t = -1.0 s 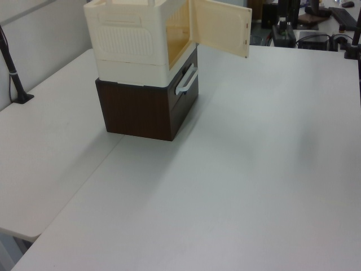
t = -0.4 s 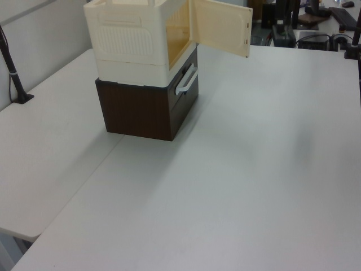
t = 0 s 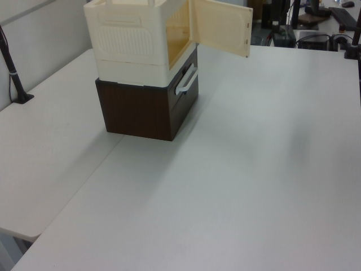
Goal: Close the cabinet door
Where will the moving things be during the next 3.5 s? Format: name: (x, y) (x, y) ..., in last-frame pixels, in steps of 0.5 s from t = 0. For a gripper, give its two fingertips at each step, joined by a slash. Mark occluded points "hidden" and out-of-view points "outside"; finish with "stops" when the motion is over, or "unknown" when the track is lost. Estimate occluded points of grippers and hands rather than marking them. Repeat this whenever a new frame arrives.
cream cabinet door: (221, 26) (221, 26) (220, 27) (211, 30) (186, 33) (180, 33) stops
gripper: (282, 25)/(276, 33) (275, 29)/(277, 33) (249, 28)/(250, 29) (222, 38)/(223, 39) (189, 48)/(189, 50) (174, 41)/(174, 43) (199, 47)/(199, 48) (267, 42)/(264, 47)

